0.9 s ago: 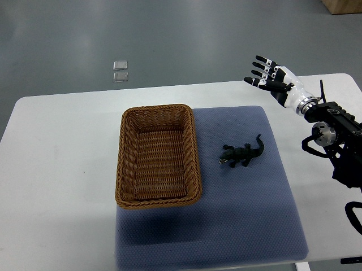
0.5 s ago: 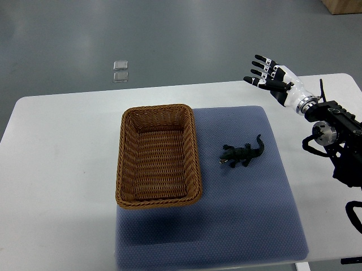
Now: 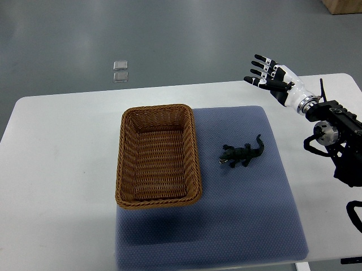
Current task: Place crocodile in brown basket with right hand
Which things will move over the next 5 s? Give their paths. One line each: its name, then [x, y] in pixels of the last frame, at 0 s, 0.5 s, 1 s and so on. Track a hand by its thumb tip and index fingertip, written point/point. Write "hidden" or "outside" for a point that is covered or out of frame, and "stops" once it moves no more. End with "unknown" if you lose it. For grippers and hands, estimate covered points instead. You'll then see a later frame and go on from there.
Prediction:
white and black five-fingered robot hand: [244, 79]/[255, 56] [246, 79]/[256, 56] [245, 78]/[256, 56] [244, 77]/[255, 54] [241, 77]/[248, 50] [238, 108]/[223, 71] [250, 141]/[218, 112] [258, 155]/[221, 133] [260, 162]/[221, 146] [256, 165]/[217, 151] [254, 165]/[215, 153]

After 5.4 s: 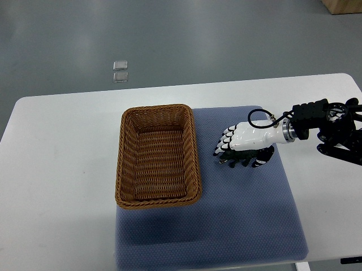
dark green toy crocodile: [242, 154] [242, 154] [241, 151] [238, 140] [228, 127] [188, 117] [159, 147] [161, 162] [162, 168] stops
white and black five-fingered robot hand: [253, 166]/[214, 155] [251, 160]/[214, 151] [251, 157]/[219, 150] [250, 146]/[219, 138] [241, 132]/[212, 123] [202, 122]/[175, 110] [175, 144]/[143, 133] [181, 126]/[148, 101] [204, 102]/[187, 72] [239, 73]/[248, 46] [259, 72]/[271, 53]

